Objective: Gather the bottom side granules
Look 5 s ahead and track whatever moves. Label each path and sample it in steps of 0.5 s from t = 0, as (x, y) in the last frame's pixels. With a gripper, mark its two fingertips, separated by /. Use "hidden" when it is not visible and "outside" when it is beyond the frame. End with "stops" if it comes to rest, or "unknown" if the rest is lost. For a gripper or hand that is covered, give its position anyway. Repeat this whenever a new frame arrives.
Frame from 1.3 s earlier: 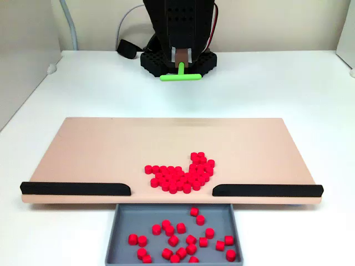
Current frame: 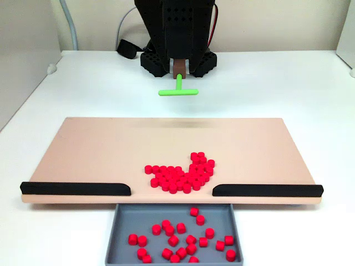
green T-shaped pusher with brown handle: (179, 79) (179, 81) (177, 81) (176, 82) (176, 86) (179, 89) (185, 99) (190, 112) (195, 126) (200, 136) (203, 142)
gripper: (172, 71)/(179, 71) (172, 72)/(179, 72) (171, 73)/(178, 73) (170, 73)/(177, 73) (170, 76)/(177, 77) (172, 77)/(179, 77) (182, 94)/(188, 94) (188, 114)/(194, 115) (191, 125)/(198, 125) (197, 130)/(204, 130) (200, 140)/(207, 140)

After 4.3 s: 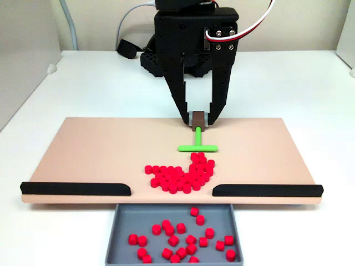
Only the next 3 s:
green T-shaped pusher with brown handle: (198, 134) (202, 140) (206, 145) (206, 142) (188, 110) (171, 94) (172, 95)
gripper: (196, 128)/(202, 128) (199, 135)/(205, 136) (201, 147)/(208, 147) (198, 142)/(205, 142) (185, 100)/(192, 100) (164, 85)/(171, 85) (166, 87)/(173, 88)

